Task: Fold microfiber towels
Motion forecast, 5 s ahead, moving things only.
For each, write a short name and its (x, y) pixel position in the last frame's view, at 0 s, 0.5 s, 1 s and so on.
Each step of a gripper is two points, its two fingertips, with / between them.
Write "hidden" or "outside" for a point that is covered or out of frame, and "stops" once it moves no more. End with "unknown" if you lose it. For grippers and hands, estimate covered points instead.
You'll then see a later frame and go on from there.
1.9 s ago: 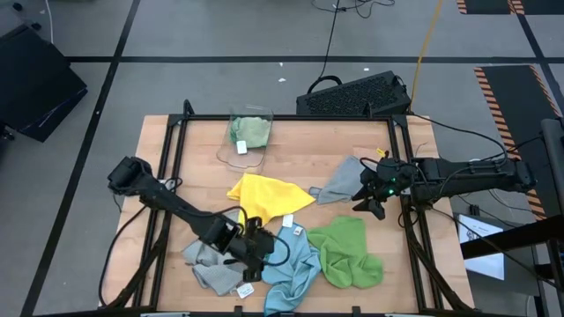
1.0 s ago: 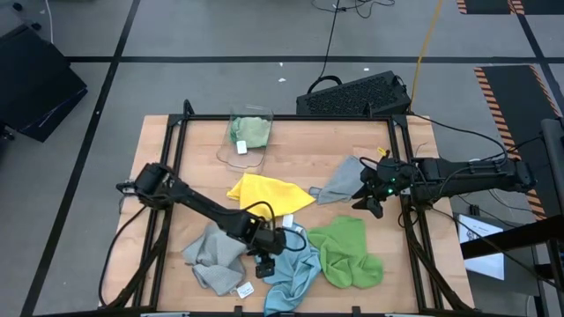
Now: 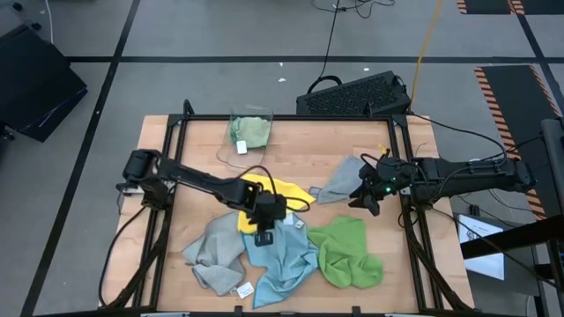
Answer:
blue microfiber towel: (282, 260) (282, 259) (281, 258) (281, 258) (281, 257) (281, 257) (281, 257) (281, 257) (282, 253) (283, 249) (284, 246)
yellow microfiber towel: (266, 198) (266, 198) (266, 198) (266, 198) (266, 198) (266, 198) (266, 198) (266, 198) (272, 201) (277, 205) (279, 210)
robot's left gripper: (274, 226)/(274, 226) (268, 217)/(268, 217) (261, 232)/(261, 232) (247, 246)/(247, 250) (268, 208)/(272, 219) (266, 224)/(268, 230) (267, 223)/(269, 229) (260, 225)/(263, 233) (271, 226)/(271, 227) (281, 214)/(281, 214) (289, 209)/(289, 209)
robot's right gripper: (348, 205)/(350, 198) (334, 193)/(336, 188) (314, 208)/(314, 199) (297, 215)/(300, 209) (314, 219)/(317, 211) (326, 211)/(331, 201) (328, 212)/(333, 202) (328, 212)/(333, 202) (328, 212)/(332, 202) (316, 206)/(318, 198) (309, 203)/(306, 193)

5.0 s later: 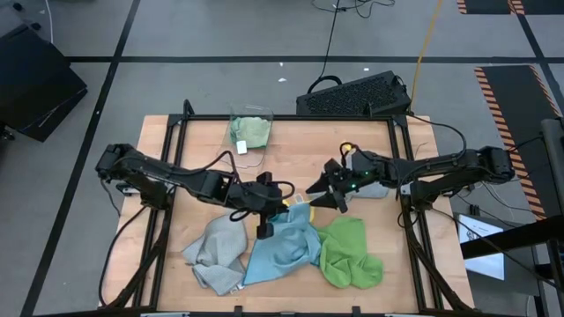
blue microfiber towel: (284, 246) (285, 241) (286, 240) (305, 229) (330, 210) (362, 185) (349, 182) (327, 185) (320, 188) (313, 189) (315, 187)
yellow microfiber towel: (279, 210) (281, 211) (281, 211) (281, 211) (281, 212) (269, 217) (243, 212) (233, 207) stops
robot's left gripper: (289, 209)/(289, 209) (292, 206)/(292, 206) (285, 205)/(285, 208) (281, 202)/(284, 213) (278, 193)/(281, 200) (267, 207)/(269, 210) (225, 195)/(227, 197) (268, 177)/(269, 179) (283, 154)/(285, 167) (282, 149)/(284, 164) (285, 165)/(286, 177)
robot's right gripper: (309, 203)/(306, 193) (307, 213)/(305, 203) (308, 205)/(308, 205) (327, 198)/(327, 198) (363, 183)/(363, 183) (383, 155)/(383, 155) (354, 165)/(354, 165) (334, 173)/(334, 173) (317, 160)/(317, 160) (304, 173)/(304, 173) (306, 171)/(306, 171)

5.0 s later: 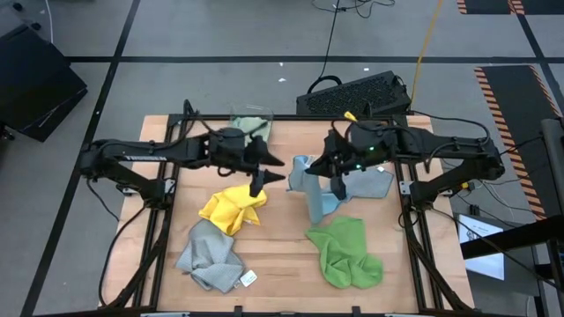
blue microfiber towel: (315, 187) (319, 177) (322, 174) (326, 170) (327, 169) (327, 171) (317, 191) (307, 207) (308, 215) (311, 219) (312, 219)
robot's left gripper: (285, 165)/(286, 177) (293, 178)/(293, 189) (298, 171)/(299, 182) (302, 171)/(303, 182) (309, 167)/(311, 176) (310, 173)/(310, 174) (289, 189)/(289, 189) (277, 217)/(277, 217) (281, 226)/(281, 226) stops
robot's right gripper: (306, 171)/(306, 171) (320, 158)/(320, 158) (330, 152)/(330, 152) (333, 148)/(333, 148) (333, 147)/(333, 147) (332, 148)/(332, 148) (328, 173)/(328, 171) (322, 219)/(322, 218) (344, 248)/(343, 244) (348, 252)/(350, 247) (326, 238)/(326, 231)

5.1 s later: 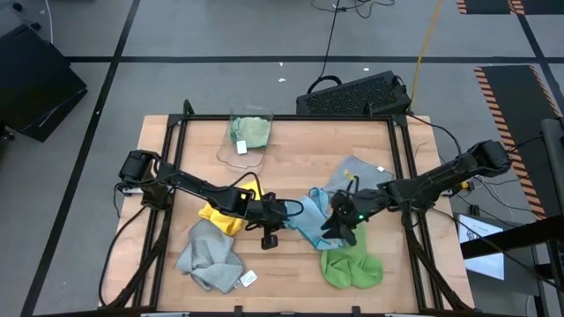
blue microfiber towel: (312, 219) (312, 219) (312, 219) (312, 221) (310, 222) (310, 223) (309, 225) (305, 224) (302, 196) (299, 168) (296, 150)
robot's left gripper: (285, 227)/(285, 227) (286, 226)/(286, 227) (286, 225)/(286, 226) (287, 223)/(287, 223) (286, 223)/(287, 223) (286, 223)/(286, 223) (287, 221)/(287, 221) (287, 221)/(287, 221) (285, 218)/(285, 218) (274, 181)/(274, 181) (257, 107)/(257, 107)
robot's right gripper: (322, 238)/(321, 231) (313, 240)/(313, 232) (319, 241)/(318, 232) (318, 248)/(317, 238) (318, 251)/(316, 246) (318, 253)/(317, 248) (315, 253)/(314, 251) (312, 262)/(312, 260) (313, 255)/(313, 255) (327, 184)/(327, 184) (352, 103)/(352, 103)

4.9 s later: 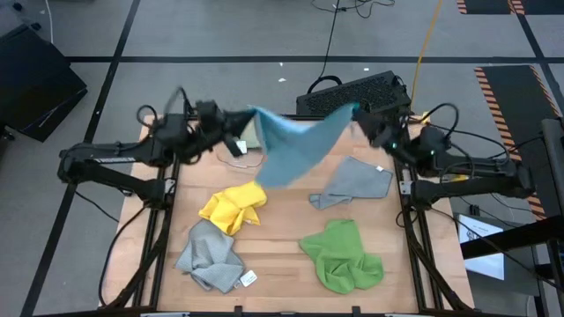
blue microfiber towel: (296, 145) (298, 168) (299, 190) (305, 211) (312, 225) (317, 230) (318, 227) (311, 215) (304, 203) (311, 167) (317, 189)
robot's left gripper: (257, 110)/(257, 110) (255, 174)/(255, 174) (251, 203)/(251, 203) (247, 252)/(247, 252) (260, 253)/(260, 253) (266, 268)/(266, 268) (269, 248)/(270, 248) (277, 271)/(277, 271) (271, 214)/(271, 214) (259, 142)/(259, 143) (259, 216)/(259, 216)
robot's right gripper: (353, 108)/(353, 108) (336, 170)/(336, 170) (340, 198)/(340, 198) (361, 243)/(361, 243) (356, 238)/(356, 238) (384, 255)/(384, 255) (358, 230)/(358, 230) (352, 210)/(352, 210) (344, 184)/(344, 184) (363, 121)/(363, 121) (356, 195)/(356, 195)

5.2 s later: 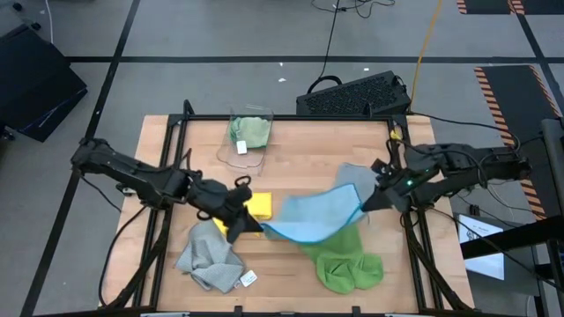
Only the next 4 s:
blue microfiber towel: (317, 216) (308, 185) (311, 171) (312, 190) (313, 209) (313, 216) stops
robot's left gripper: (264, 230)/(264, 230) (271, 155)/(271, 156) (264, 184)/(264, 184) (266, 242)/(266, 242) (271, 232)/(271, 232) (273, 208)/(273, 208) (272, 204)/(272, 204) (273, 199)/(274, 201) (270, 199)/(276, 205)
robot's right gripper: (362, 211)/(362, 211) (356, 150)/(356, 150) (359, 177)/(359, 177) (365, 228)/(365, 228) (360, 230)/(360, 230) (351, 204)/(351, 204) (350, 192)/(350, 192) (352, 186)/(353, 185) (350, 191)/(356, 188)

